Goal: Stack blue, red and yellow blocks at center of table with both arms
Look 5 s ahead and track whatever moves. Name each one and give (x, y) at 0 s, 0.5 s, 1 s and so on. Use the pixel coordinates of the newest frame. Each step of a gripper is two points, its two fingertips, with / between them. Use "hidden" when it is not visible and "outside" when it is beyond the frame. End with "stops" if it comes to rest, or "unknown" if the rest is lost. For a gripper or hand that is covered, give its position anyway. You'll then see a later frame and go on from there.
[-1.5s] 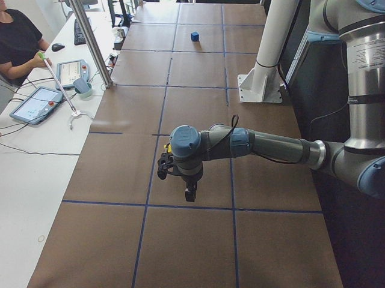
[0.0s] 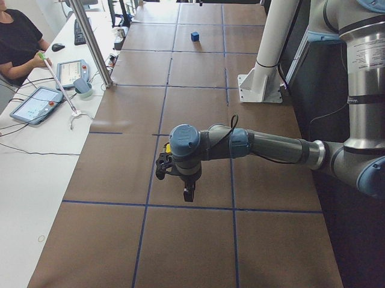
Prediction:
blue block: (195, 37) (195, 37) (195, 37) (195, 37) (194, 36) (193, 41) (191, 56) (189, 71) (189, 79) (188, 83) (188, 84)
robot's right gripper: (203, 8)/(200, 4) (201, 23)/(195, 19) (198, 35)/(193, 30) (199, 39)/(194, 34) (198, 41)/(195, 38) (196, 43)/(193, 40) (194, 61)/(194, 58) (189, 77)/(189, 73) (188, 85)/(188, 80) stops

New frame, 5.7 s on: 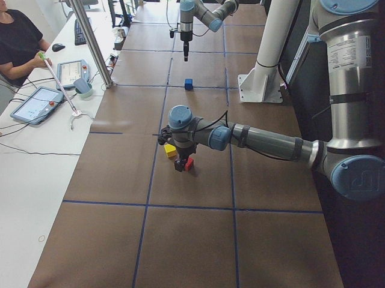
red block: (187, 163) (187, 163) (187, 163) (187, 161) (185, 156) (183, 151) (189, 109) (192, 80) (190, 76) stops
robot's left gripper: (184, 170)/(193, 154) (181, 165)/(192, 152) (181, 168)/(192, 155) (182, 167)/(191, 154) (183, 168)/(191, 157) (182, 154)/(187, 146) (187, 107)/(188, 99) (192, 80)/(192, 74) (190, 79)/(191, 73) stops
robot's right gripper: (186, 62)/(187, 57) (192, 51)/(193, 46) (193, 51)/(194, 46) (195, 54)/(195, 49) (195, 55)/(195, 49) (195, 53)/(195, 47) (198, 42)/(198, 37) (197, 31)/(197, 25) stops

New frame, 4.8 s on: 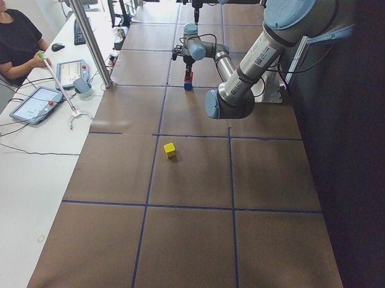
robot's left gripper: (189, 80)/(190, 74) (188, 80)/(189, 75) (188, 81)/(189, 75) (186, 75)/(187, 66) (179, 80)/(181, 69) (172, 113)/(175, 101) (173, 139)/(173, 126) (175, 151)/(172, 138) (174, 155)/(170, 141) (172, 156)/(169, 143) (170, 156)/(167, 144)

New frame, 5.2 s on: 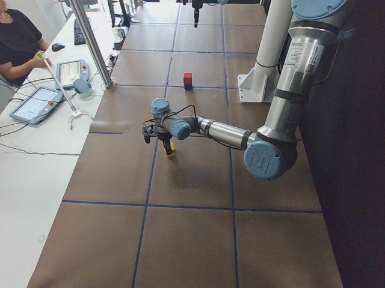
yellow block: (170, 149) (173, 120) (177, 102) (182, 88) (186, 75) (188, 71) stops
robot's left gripper: (170, 155)/(167, 145) (170, 131)/(169, 123) (183, 86)/(183, 78) (188, 72)/(189, 66) (186, 73)/(187, 68) (186, 74)/(187, 68) (186, 74)/(187, 68) (184, 72)/(186, 62) (175, 76)/(178, 65) (170, 115)/(176, 102) (170, 161)/(180, 145)
robot's right gripper: (197, 29)/(197, 23) (197, 27)/(197, 22) (198, 26)/(198, 21) (198, 27)/(198, 22) (198, 27)/(198, 22) (198, 27)/(197, 22) (198, 27)/(197, 22) (197, 27)/(197, 22) (196, 24)/(196, 19) (196, 15)/(195, 9) (198, 6)/(197, 1)

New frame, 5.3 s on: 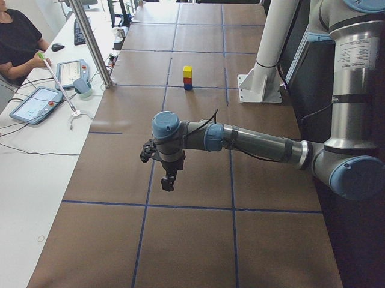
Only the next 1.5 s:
robot's left gripper: (172, 188)/(181, 169) (175, 194)/(182, 174) (175, 193)/(182, 173) (178, 197)/(185, 176)

